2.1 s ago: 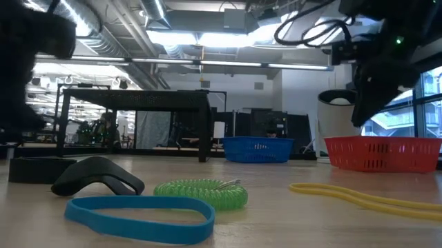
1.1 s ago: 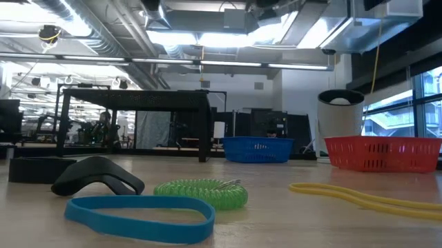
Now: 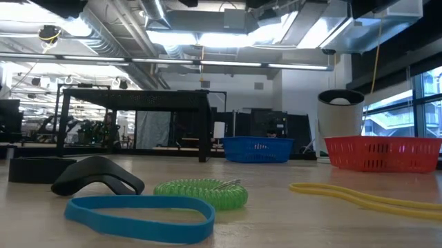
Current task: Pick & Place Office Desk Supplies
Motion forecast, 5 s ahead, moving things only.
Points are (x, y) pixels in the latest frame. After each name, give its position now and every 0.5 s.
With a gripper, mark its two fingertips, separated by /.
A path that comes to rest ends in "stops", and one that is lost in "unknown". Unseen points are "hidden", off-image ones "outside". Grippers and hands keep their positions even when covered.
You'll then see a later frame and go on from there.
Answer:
black wristband: (189, 1) (193, 1) (194, 1) (207, 2) (294, 58) (365, 114) (378, 134) hidden hidden hidden hidden
black wristband: (42, 170) (42, 170) (42, 170) (42, 170) (42, 170) (42, 170) (42, 170) (42, 170) (41, 170) (52, 161) (150, 57)
robot's left gripper: outside outside outside outside (214, 47)/(225, 43) (222, 48)/(232, 39) (212, 74)/(218, 60) (95, 142)/(74, 130) (51, 189)/(20, 199) (45, 178)/(43, 179) (168, 58)/(168, 58)
robot's right gripper: outside outside outside outside (303, 56)/(303, 56) (359, 123)/(359, 123) (367, 137)/(373, 136) (355, 134)/(368, 132) (355, 134)/(368, 133) (350, 131)/(362, 131) (295, 81)/(305, 88)

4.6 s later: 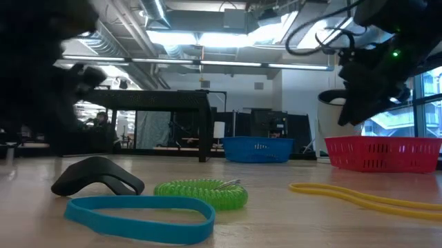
black wristband: (77, 142) (177, 26) (207, 12) (219, 11) (222, 8) (228, 8) (252, 21) (328, 77) (369, 124) (369, 131) hidden
robot's left gripper: (79, 147)/(78, 147) (190, 28)/(190, 28) (229, 20)/(229, 19) (235, 6)/(235, 5) (243, 8)/(243, 8) (243, 8)/(243, 7) (242, 10)/(244, 5) (235, 36)/(240, 22) (218, 80)/(223, 68) (138, 132)/(123, 116) (127, 140)/(104, 126)
robot's right gripper: (339, 125)/(352, 125) (281, 56)/(290, 68) (246, 0)/(247, 21) outside/(239, 12) outside/(237, 0) outside outside (316, 68)/(316, 69) (364, 127)/(365, 127) (362, 127)/(366, 128) (357, 124)/(365, 127)

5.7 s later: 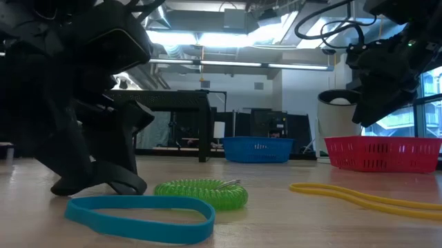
bent black wristband: (99, 178) (142, 114) (185, 50) (213, 12) (220, 11) (227, 11) (228, 12) (230, 16) (307, 45) (367, 105) (374, 130)
robot's left gripper: (123, 188)/(79, 188) (61, 196)/(58, 196) (194, 66)/(194, 66) (241, 2)/(242, 2) (259, 5)/(259, 5) (257, 12)/(257, 12) (257, 13)/(257, 13) (253, 19)/(256, 17) (237, 48)/(248, 43) stops
robot's right gripper: (354, 123)/(363, 127) (349, 120)/(359, 124) (310, 79)/(314, 91) outside/(267, 6) outside/(228, 7) outside/(223, 10) outside/(224, 2) (224, 1)/(224, 1) (290, 50)/(290, 50) (352, 115)/(352, 115) (357, 139)/(357, 139)

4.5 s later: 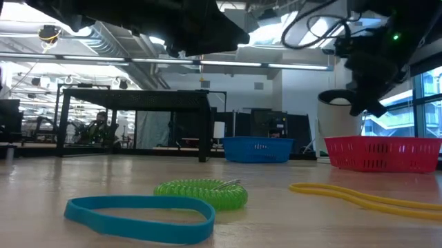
bent black wristband: (367, 105) (374, 130) (373, 146) stops
robot's left gripper: (238, 48)/(249, 42) (238, 48)/(248, 42) (238, 48)/(248, 42) (221, 64)/(227, 51) outside outside outside outside outside outside outside
robot's right gripper: (352, 115)/(352, 115) (357, 139)/(357, 139) (355, 144)/(360, 136) (345, 117)/(351, 114) (343, 109)/(348, 106) (323, 100)/(330, 97) (311, 100)/(318, 98) (313, 101)/(319, 101) (313, 101)/(319, 101) (309, 99)/(316, 99) (308, 98)/(315, 98)

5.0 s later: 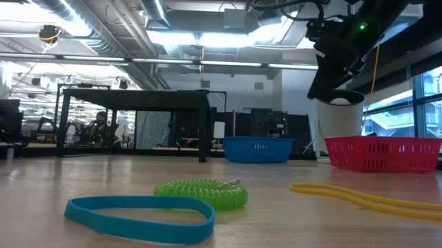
yellow Crayola crayon box: hidden (1, 130) (146, 25) (217, 28) (236, 15) (241, 14) (282, 26) (393, 44) hidden hidden hidden
robot's left gripper: outside outside outside (193, 2)/(193, 2) outside outside outside outside outside outside outside
robot's right gripper: (308, 98)/(315, 98) (297, 91)/(305, 91) outside/(263, 14) (242, 5)/(234, 17) (233, 23)/(231, 34) (236, 19)/(235, 21) (267, 23)/(265, 27) (436, 55)/(429, 62) outside outside outside

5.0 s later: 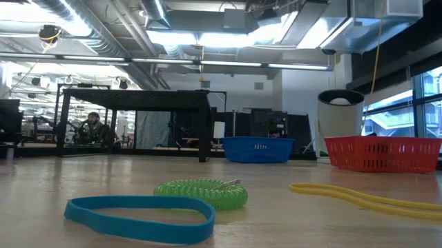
thin tan rubber band: hidden hidden hidden hidden hidden hidden hidden hidden hidden (83, 127) (178, 74)
robot's left gripper: outside (190, 3)/outside outside outside outside outside outside outside outside (99, 77)/(99, 78) (183, 47)/(183, 47)
robot's right gripper: outside outside outside outside outside outside outside outside outside (413, 61)/(406, 71) (362, 19)/(356, 32)

